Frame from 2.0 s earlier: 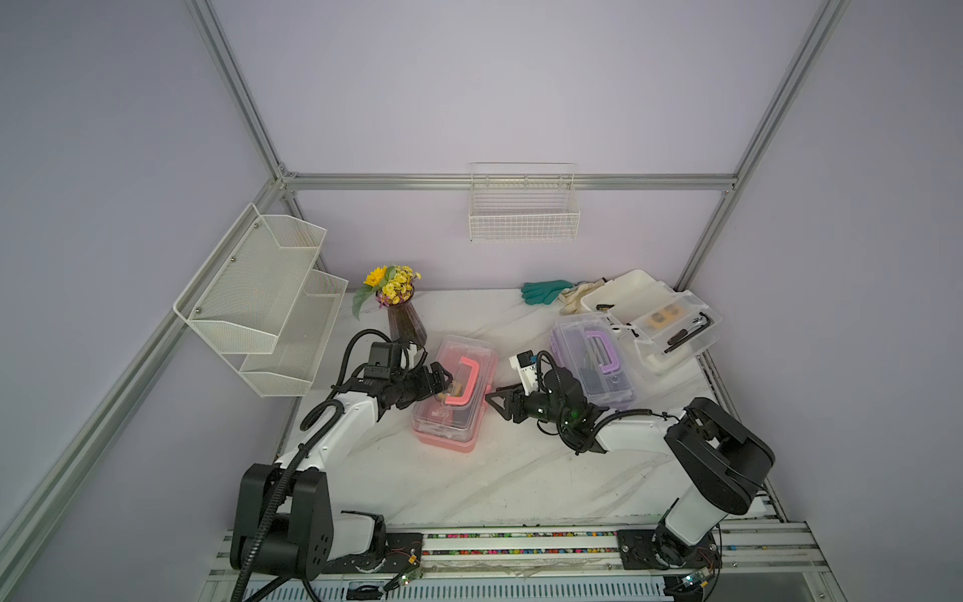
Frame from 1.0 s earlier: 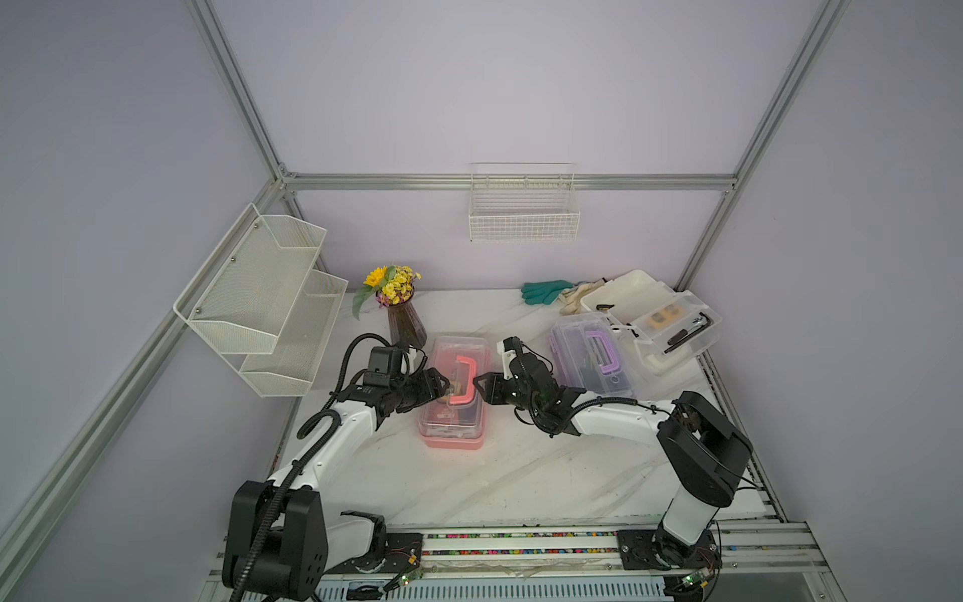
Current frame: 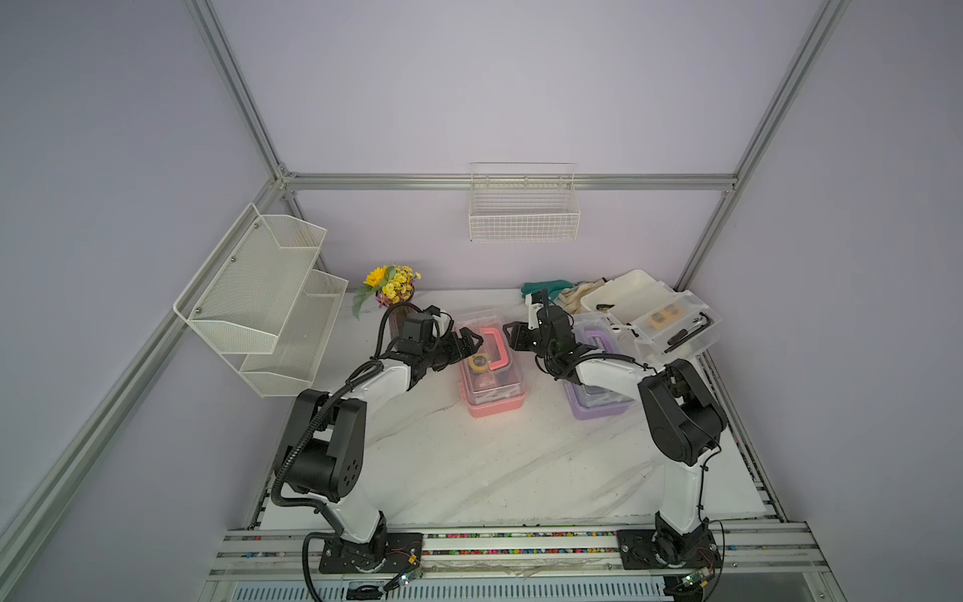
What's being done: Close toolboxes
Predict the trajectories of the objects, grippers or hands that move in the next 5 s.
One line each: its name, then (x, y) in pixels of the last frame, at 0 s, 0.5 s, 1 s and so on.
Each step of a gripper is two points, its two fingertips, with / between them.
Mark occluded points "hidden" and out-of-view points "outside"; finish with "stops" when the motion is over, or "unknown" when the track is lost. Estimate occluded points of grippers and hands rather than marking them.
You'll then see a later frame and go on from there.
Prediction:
pink toolbox: (491, 367) (490, 367) (487, 367) (488, 359) (482, 344) (463, 341) stops
purple toolbox: (591, 366) (591, 366) (591, 366) (584, 364) (547, 356) (522, 348) (515, 346) stops
robot's left gripper: (458, 352)/(482, 340) (457, 350)/(486, 340) (511, 399)/(544, 403) (497, 409)/(530, 407) (478, 394)/(509, 388) (460, 382)/(490, 374) (461, 378)/(491, 370) (467, 359)/(496, 353) stops
robot's right gripper: (504, 326)/(516, 327) (576, 315)/(597, 319) (610, 338)/(630, 349) (601, 351)/(617, 361) (560, 340)/(575, 347) (531, 320)/(544, 325) (540, 314)/(557, 318) (569, 302)/(587, 306) (576, 303)/(592, 302) stops

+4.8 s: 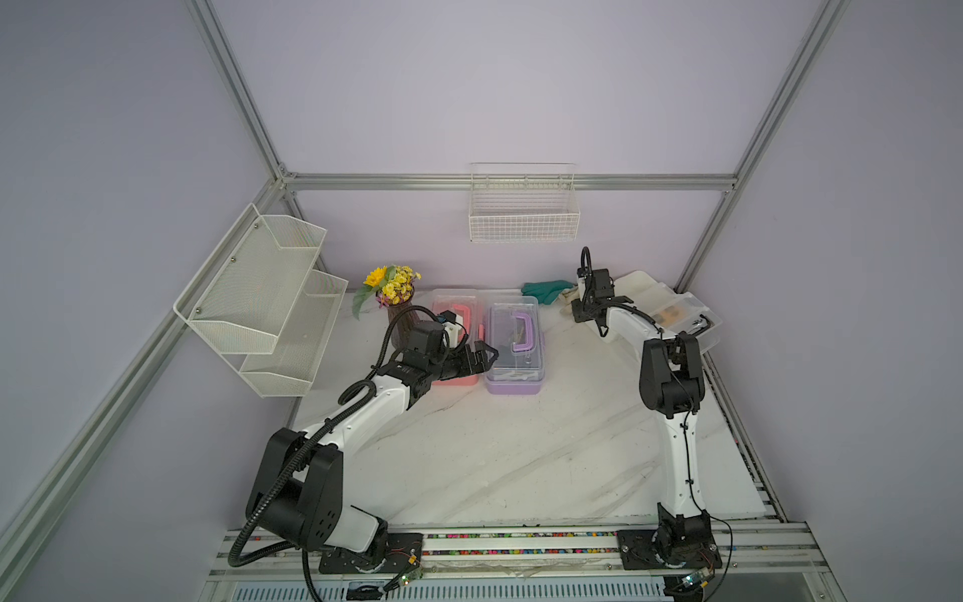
purple toolbox: (515, 346) (515, 346) (515, 346) (515, 346) (515, 346) (516, 344) (517, 338) (521, 321) stops
white toolbox with clear lid: (655, 321) (657, 335) (658, 352) (639, 393) (632, 410) (632, 412) (632, 412) (632, 412) (632, 412) (630, 409) (622, 404)
robot's left gripper: (468, 360)/(497, 353) (468, 360)/(497, 352) (470, 359)/(498, 352) (472, 366)/(499, 359) (491, 382)/(519, 377) (504, 400)/(531, 393) (519, 383)/(544, 376) (518, 358)/(541, 349) (518, 356)/(541, 347) (507, 359)/(531, 352) (505, 364)/(529, 357)
robot's right gripper: (577, 308)/(588, 306) (585, 307)/(587, 306) (584, 323)/(587, 322) (564, 358)/(566, 357) (554, 377)/(563, 375) (552, 343)/(564, 343) (583, 341)/(599, 349) (586, 339)/(601, 349) (598, 346)/(615, 356) (587, 352)/(602, 362) (569, 352)/(578, 356)

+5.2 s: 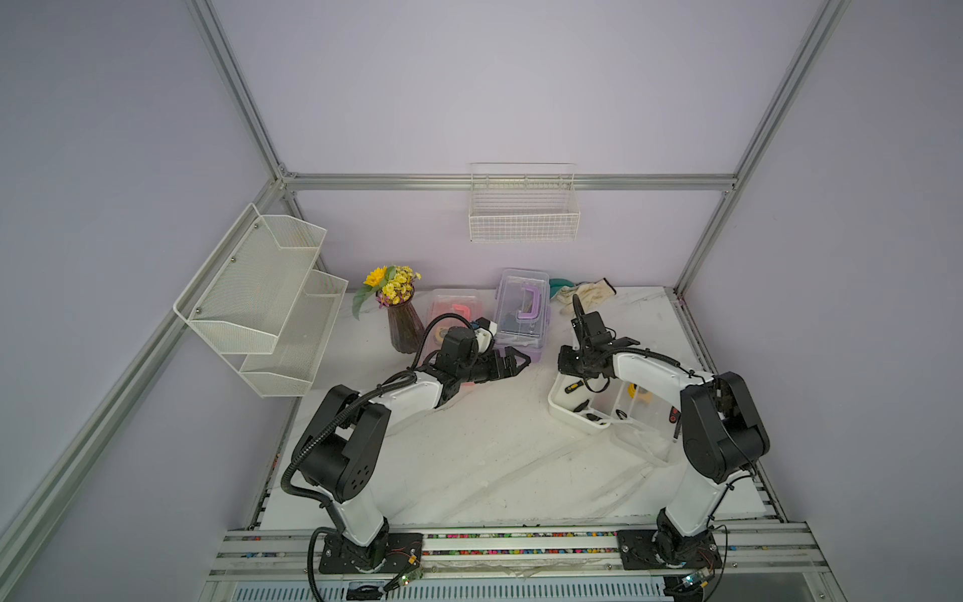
white toolbox with clear lid: (617, 402) (575, 397) (552, 396) (552, 396) (552, 396) (551, 396) (548, 397) (546, 396) stops
robot's left gripper: (504, 365)/(529, 358) (479, 364)/(504, 354) (467, 369)/(493, 358) (484, 389)/(511, 380) (483, 405)/(505, 396) (479, 403)/(498, 396) (476, 397)/(494, 390) (472, 394)/(489, 387) stops
robot's right gripper: (559, 365)/(567, 367) (517, 405)/(523, 405) (499, 409)/(511, 407) (574, 337)/(587, 340) (652, 362)/(664, 370) (633, 391)/(640, 397) (629, 404)/(636, 410) (616, 423)/(622, 429) (621, 412)/(630, 419) (618, 418)/(626, 424) (612, 424)/(617, 428)

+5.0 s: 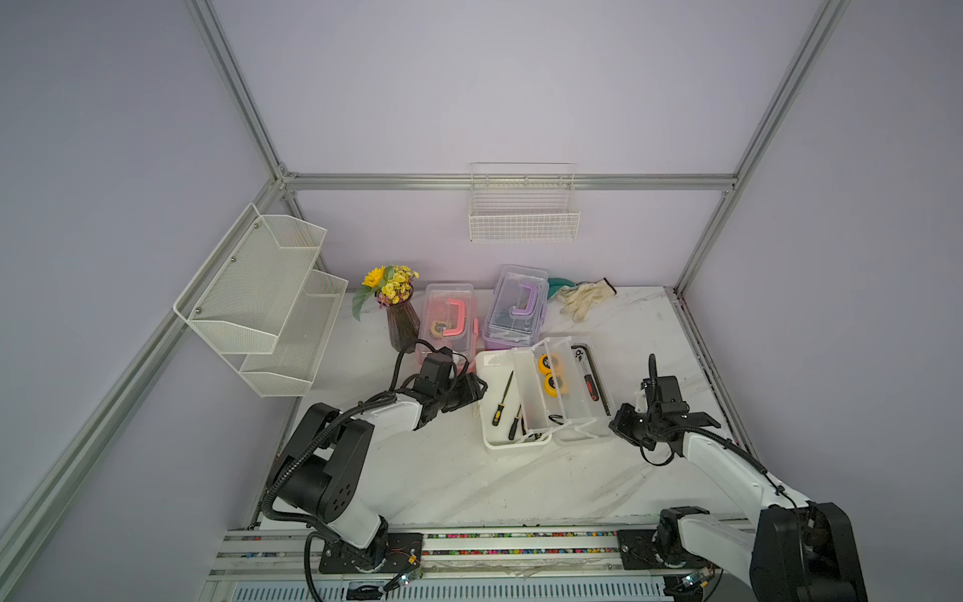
robot's left gripper: (469, 393)/(486, 385) (473, 391)/(490, 384) (489, 399)/(506, 393) (491, 401)/(509, 395) (492, 401)/(510, 395) (493, 402)/(511, 395) (486, 411)/(508, 402) (466, 400)/(492, 389) (470, 353)/(498, 344) (494, 348)/(518, 342) (499, 342)/(522, 338)
robot's right gripper: (612, 424)/(617, 428) (621, 407)/(624, 409) (628, 406)/(632, 407) (622, 398)/(626, 399) (577, 377)/(581, 376) (537, 394)/(541, 392) (502, 418)/(506, 416) (494, 408)/(509, 402) (527, 390)/(561, 394) (541, 420)/(570, 432) (551, 399)/(579, 417)

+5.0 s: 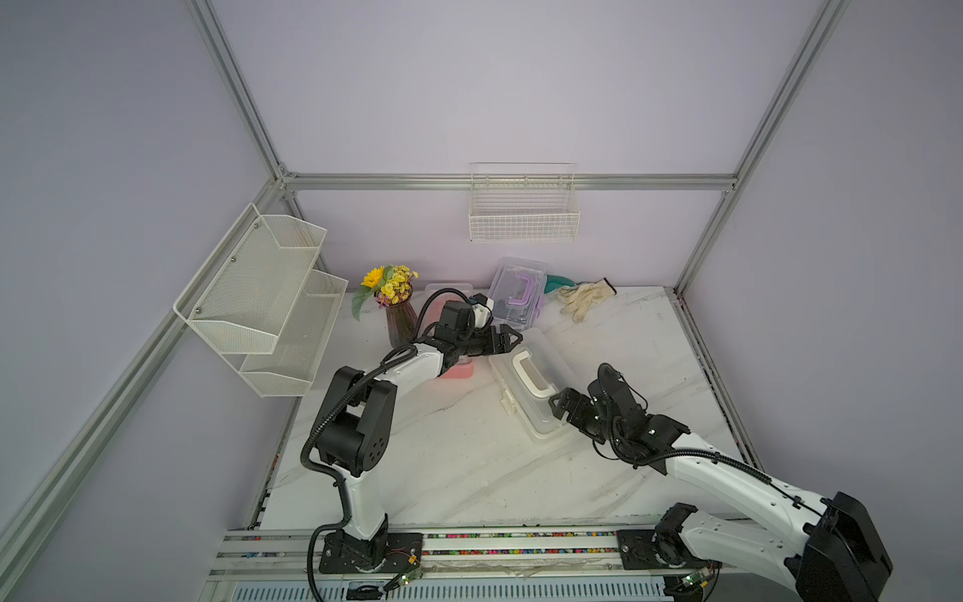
white toolbox with clear lid: (537, 384) (552, 382) (548, 380) (540, 378) (517, 379) (511, 385) (521, 392) (519, 391) (510, 386) (503, 382) (503, 382)
robot's left gripper: (499, 342)/(522, 338) (507, 363)/(530, 360) (514, 388)/(537, 385) (465, 383)/(492, 373) (464, 349)/(491, 341) (475, 349)/(501, 342) (492, 369)/(518, 363) (490, 382)/(518, 375) (473, 371)/(503, 365) stops
robot's right gripper: (551, 399)/(579, 417) (579, 376)/(608, 396) (588, 356)/(615, 371) (558, 349)/(582, 351) (525, 345)/(544, 340) (537, 341)/(563, 334) (538, 393)/(563, 380) (539, 422)/(560, 407) (514, 409)/(533, 391) (524, 422)/(544, 404) (527, 420)/(548, 403)

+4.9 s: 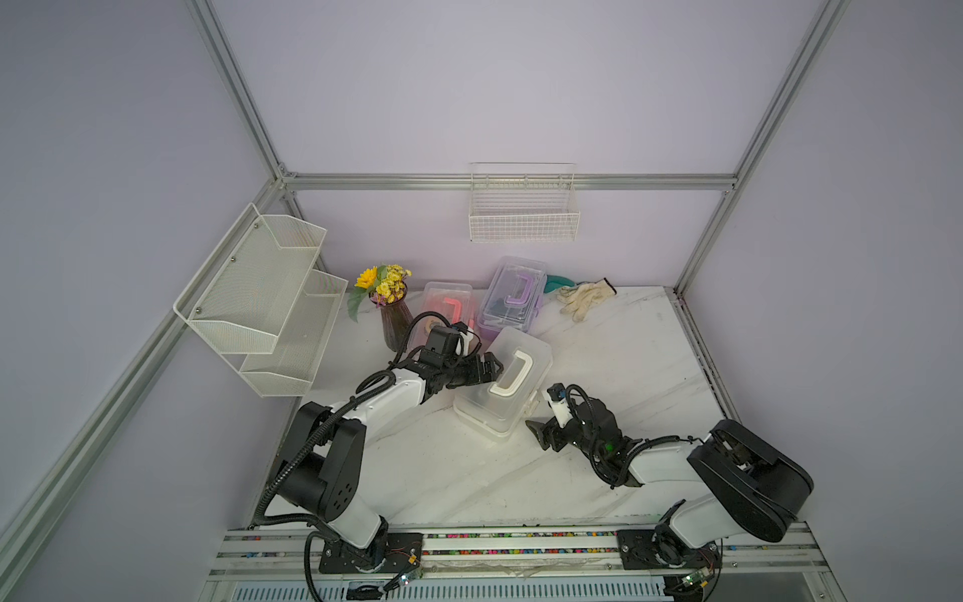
robot's right gripper: (527, 422)/(549, 405) (522, 413)/(544, 397) (519, 414)/(534, 398) (527, 415)/(539, 402) (529, 408)/(542, 395) (519, 398)/(531, 385) (514, 398)/(527, 384) (512, 401)/(531, 383) (522, 411)/(544, 389) (519, 417)/(538, 396) (515, 406)/(532, 388)

